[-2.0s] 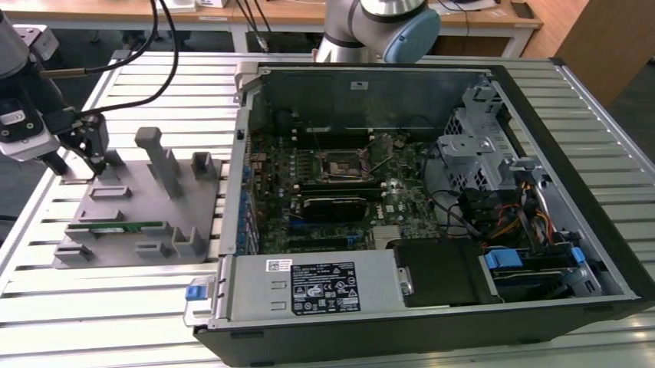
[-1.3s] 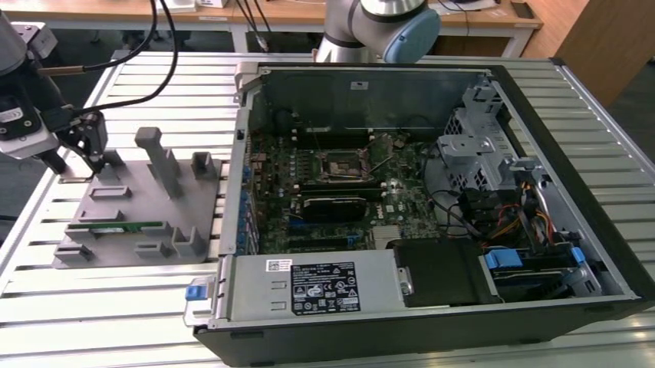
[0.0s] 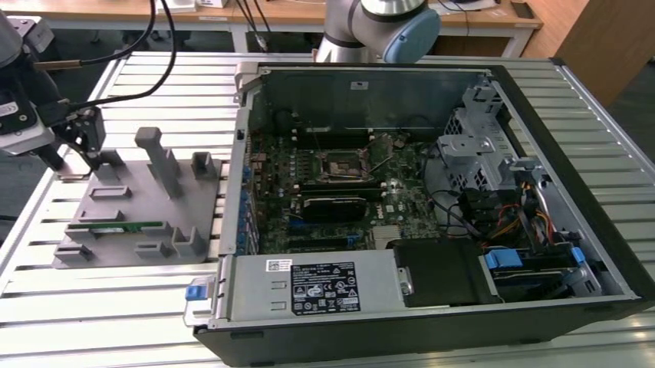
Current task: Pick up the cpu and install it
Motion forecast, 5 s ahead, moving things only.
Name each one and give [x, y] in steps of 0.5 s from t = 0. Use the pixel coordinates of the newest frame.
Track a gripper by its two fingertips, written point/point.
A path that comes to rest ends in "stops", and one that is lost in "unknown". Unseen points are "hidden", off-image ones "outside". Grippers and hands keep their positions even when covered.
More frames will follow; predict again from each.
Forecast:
square silver CPU chip: [74, 166] [73, 163] [72, 162] [72, 160] [71, 160] [70, 159] [69, 158] stops

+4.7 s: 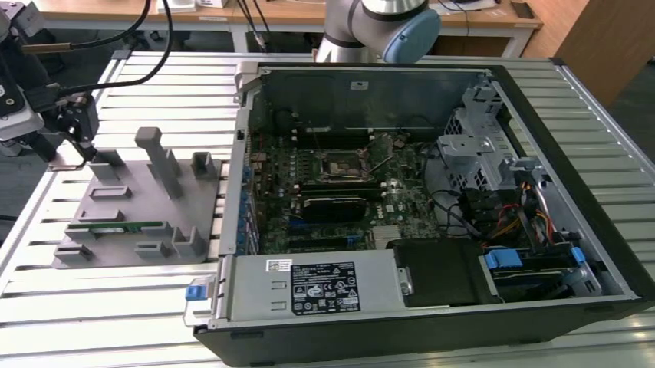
square silver CPU chip: [67, 155] [66, 154] [64, 153] [64, 152] [63, 151] [61, 149] [59, 146] [56, 143] [54, 140] [51, 136] [48, 133]
gripper: [91, 159]/[57, 159] [91, 158]/[56, 158] [90, 157]/[56, 157] [88, 155]/[54, 155] [87, 153]/[53, 154] [87, 152]/[52, 152] [85, 149]/[50, 149] [83, 147]/[48, 147] [81, 143]/[45, 143] [78, 139]/[42, 139] [76, 135]/[39, 136]

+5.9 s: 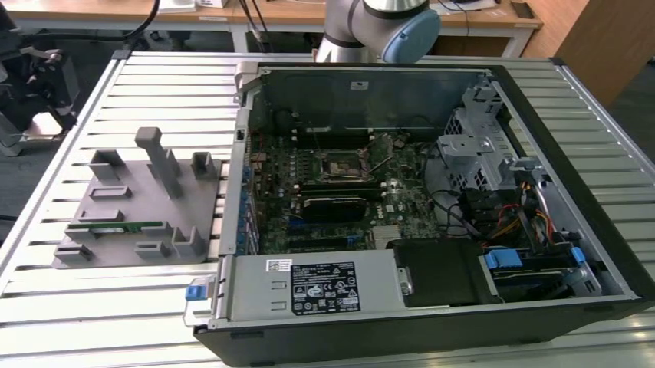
square silver CPU chip: [43, 126] [40, 122] [37, 118] [34, 113] [31, 108] [27, 103] [23, 98] [21, 94] [24, 93] [29, 93] [36, 94]
gripper: [72, 129]/[35, 129] [70, 125]/[32, 125] [67, 121]/[29, 121] [65, 117]/[26, 117] [62, 112]/[23, 112] [59, 107]/[19, 107] [55, 102]/[15, 102] [52, 97]/[12, 97] [56, 97]/[15, 97] [64, 97]/[23, 97] [69, 97]/[29, 97]

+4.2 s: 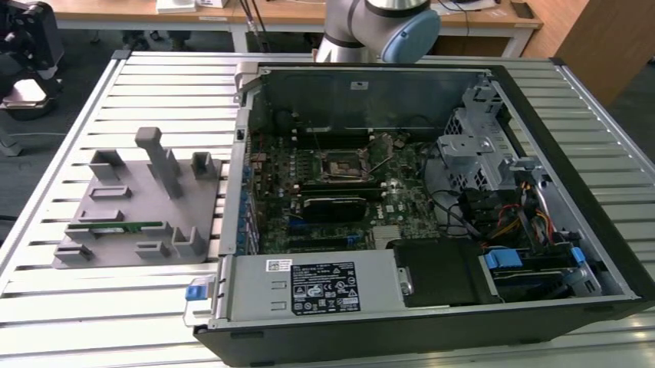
square silver CPU chip: [26, 93] [32, 93] [38, 94] [44, 94] [50, 94] [55, 94] [60, 94] [65, 94] [70, 94] [75, 94] [80, 94]
gripper: [59, 97]/[18, 97] [66, 97]/[26, 97] [71, 98]/[31, 97] [76, 98]/[36, 98] [81, 98]/[41, 98] [86, 98]/[47, 98] [92, 99]/[52, 98] [96, 99]/[57, 98] [101, 99]/[61, 99] [105, 99]/[66, 99] [110, 99]/[71, 99]

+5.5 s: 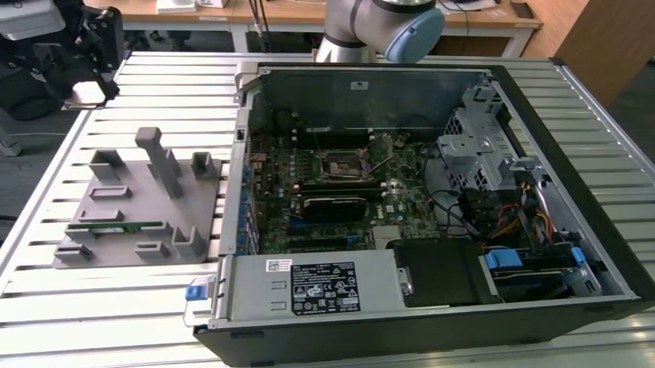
square silver CPU chip: [85, 94] [90, 94] [95, 95] [100, 95] [104, 95] [108, 95] [111, 95] [114, 95] [117, 95] [120, 95] [123, 95]
gripper: [115, 99]/[76, 99] [120, 99]/[81, 99] [125, 100]/[86, 99] [129, 100]/[90, 100] [132, 100]/[94, 100] [136, 100]/[97, 100] [139, 100]/[101, 100] [142, 101]/[104, 100] [145, 101]/[106, 100] stops

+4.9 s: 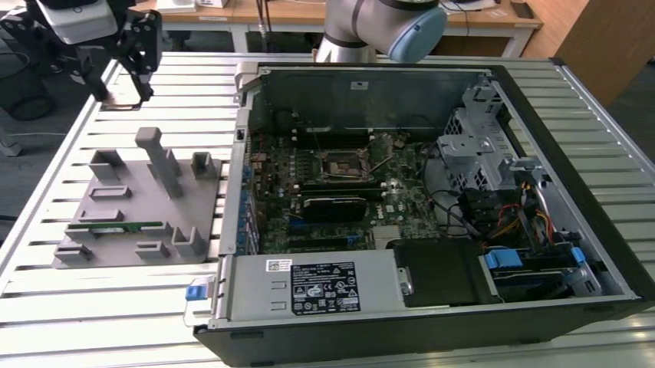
square silver CPU chip: [123, 95] [125, 95] [127, 95] [131, 95] [135, 96] [138, 96] [142, 96] [146, 96] [149, 96] [152, 96] [155, 97]
gripper: [149, 101]/[111, 101] [151, 101]/[113, 101] [153, 101]/[115, 101] [156, 101]/[118, 101] [160, 101]/[122, 101] [164, 101]/[126, 101] [168, 102]/[130, 101] [171, 102]/[134, 101] [174, 102]/[137, 102] [177, 102]/[140, 102] [180, 102]/[142, 102]

